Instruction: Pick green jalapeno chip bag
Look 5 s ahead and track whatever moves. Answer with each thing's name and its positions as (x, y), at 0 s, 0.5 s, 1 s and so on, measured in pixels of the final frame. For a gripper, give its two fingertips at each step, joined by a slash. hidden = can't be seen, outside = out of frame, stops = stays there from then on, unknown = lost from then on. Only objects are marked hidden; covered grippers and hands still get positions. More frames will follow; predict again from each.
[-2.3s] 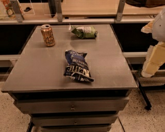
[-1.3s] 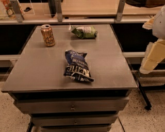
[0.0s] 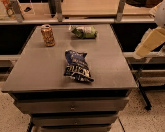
white robot gripper with yellow fingers: (136, 56)/(150, 12) (131, 48)/(154, 8) (129, 45)/(154, 6) (127, 44)/(149, 5) (120, 42)/(137, 6) (114, 40)/(125, 7) (110, 39)/(119, 10) (108, 37)/(116, 12) (106, 35)/(112, 13) (105, 35)/(109, 14) (104, 35)/(109, 13)

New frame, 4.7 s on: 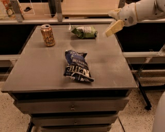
white robot gripper with yellow fingers: (104, 35)/(109, 13) (103, 36)/(108, 14) (99, 37)/(105, 16) (95, 37)/(102, 17) (92, 36)/(101, 17) (92, 36)/(104, 18) (91, 38)/(105, 21) (89, 39)/(102, 22) (87, 39)/(98, 23) (86, 39)/(97, 23) (86, 38)/(94, 25)

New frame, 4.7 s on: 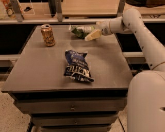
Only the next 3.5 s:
green jalapeno chip bag: (84, 32) (82, 33) (81, 34) (80, 32) (79, 31) (78, 29) (80, 28) (82, 26)
white robot gripper with yellow fingers: (86, 39)/(96, 23) (85, 38)/(93, 26) (85, 37)/(89, 28) (85, 33)/(88, 27) (85, 30)/(87, 25) (86, 27)/(86, 23) (88, 26)/(89, 22) (91, 25)/(91, 21)

